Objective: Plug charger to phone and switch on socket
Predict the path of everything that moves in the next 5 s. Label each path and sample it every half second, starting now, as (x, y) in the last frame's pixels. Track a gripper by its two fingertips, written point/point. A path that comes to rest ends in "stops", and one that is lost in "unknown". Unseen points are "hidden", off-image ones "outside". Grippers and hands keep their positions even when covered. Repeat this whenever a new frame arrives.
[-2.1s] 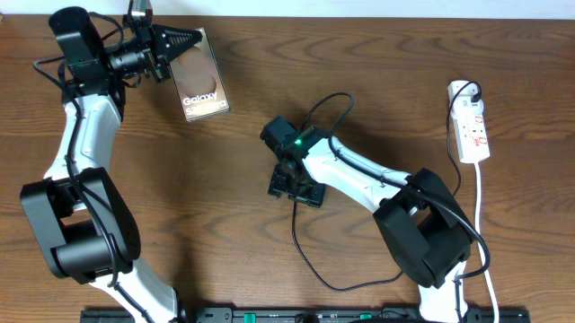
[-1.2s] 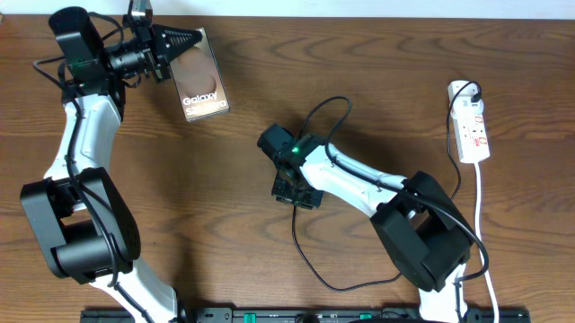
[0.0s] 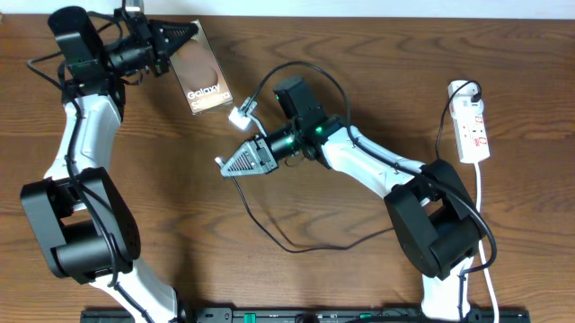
Galaxy smartphone: (199, 68) (193, 56) (180, 54) (181, 55) (190, 55) (190, 55) (190, 55) (191, 56) (192, 56) stops
black charger cable: (376, 234) (371, 222) (364, 210) (359, 201) stops
robot's left gripper: (197, 31)/(196, 30) (187, 11)/(187, 11) (162, 15)/(162, 14) (175, 11)/(175, 10) (188, 12)/(188, 12) (189, 13)/(188, 12) (188, 13)/(188, 12) (190, 13)/(189, 12) stops
robot's right gripper: (223, 171)/(223, 171) (214, 153)/(214, 153) (214, 136)/(214, 136) (209, 122)/(209, 122) (209, 122)/(209, 122) (213, 118)/(213, 118) (213, 118)/(213, 118) (213, 118)/(213, 118) (213, 118)/(213, 118) (212, 116)/(212, 116) (210, 113)/(210, 113)

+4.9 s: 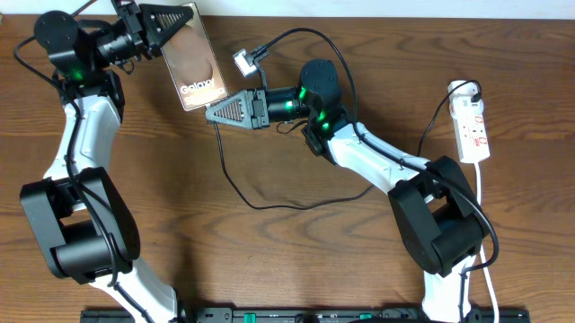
Galaxy smartphone: (192, 57) (198, 69) (181, 70) (164, 70) (205, 113) (224, 153) (223, 168) (220, 172) (217, 174) (216, 176) (213, 179)
black charger cable: (357, 198) (356, 197) (344, 193) (332, 189) (356, 217) (381, 239) (388, 243) stops
robot's left gripper: (193, 15)/(193, 15) (203, 26)/(203, 26) (172, 26)/(172, 25) (164, 28)/(164, 27) (207, 74)/(207, 73) (220, 132)/(220, 131) (212, 143)/(213, 142) (209, 150)/(214, 142) (204, 153)/(219, 132) (200, 158)/(217, 134) (194, 165)/(213, 139)
robot's right gripper: (210, 113)/(210, 113) (209, 96)/(215, 97) (223, 97)/(227, 96) (264, 123)/(291, 135) (343, 102)/(390, 105) stops

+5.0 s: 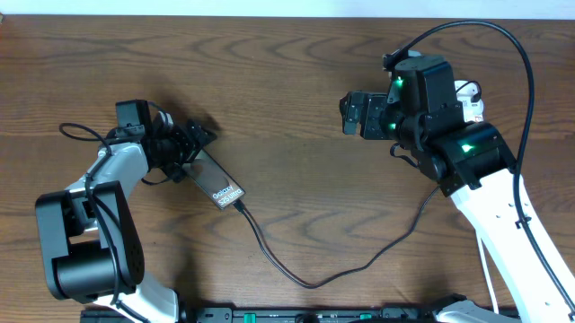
robot's left gripper: (194, 165)/(213, 139) (191, 167)/(212, 141) (190, 173)/(211, 146) (191, 175)/(212, 148) (190, 172)/(211, 145) (187, 163)/(208, 137) (187, 165)/(208, 139) (188, 169)/(209, 143) (188, 171)/(210, 145) (188, 172)/(210, 145) (179, 178)/(201, 150)

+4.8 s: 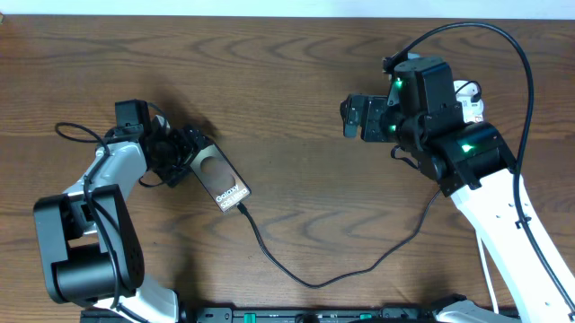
robot's left gripper: (188, 172)/(209, 145) (162, 174)/(192, 152) (159, 130)/(204, 129) (158, 129)/(204, 129) (148, 123)/(198, 125) stops
robot's right gripper: (344, 108)/(392, 110) (346, 109)/(394, 111) (347, 113)/(396, 116) (358, 109)/(409, 108) (484, 104)/(543, 123) (524, 112)/(564, 127) (489, 124)/(513, 136) (472, 109)/(499, 108) (466, 104)/(496, 106) (462, 111)/(491, 116) (457, 112)/(484, 118)

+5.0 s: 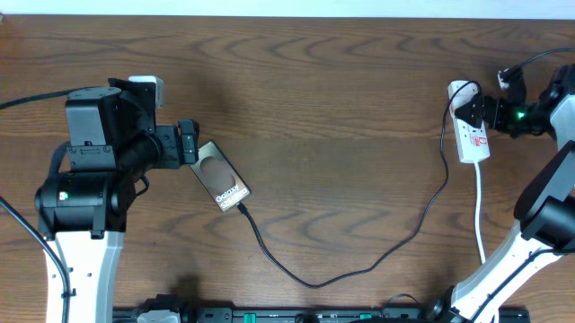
robot's right gripper: (457, 112)/(484, 118) (449, 111)/(476, 115) (449, 111)/(477, 115) (450, 111)/(478, 116) (452, 114)/(481, 119) (452, 112)/(479, 119) (449, 111)/(477, 118) (448, 113)/(476, 119) (467, 131)/(497, 144) (508, 112)/(546, 128) (523, 84)/(568, 97)

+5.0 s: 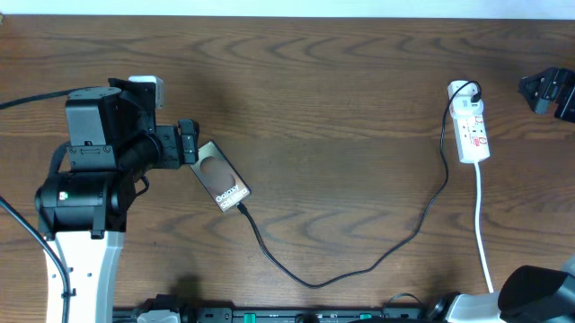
robot's left gripper: (149, 124)/(198, 126) (149, 124)/(198, 126) (146, 136)/(196, 137) (133, 157)/(189, 163) (155, 179)/(204, 187) (169, 187)/(213, 195) (153, 180)/(198, 181) (151, 186)/(194, 184) stops

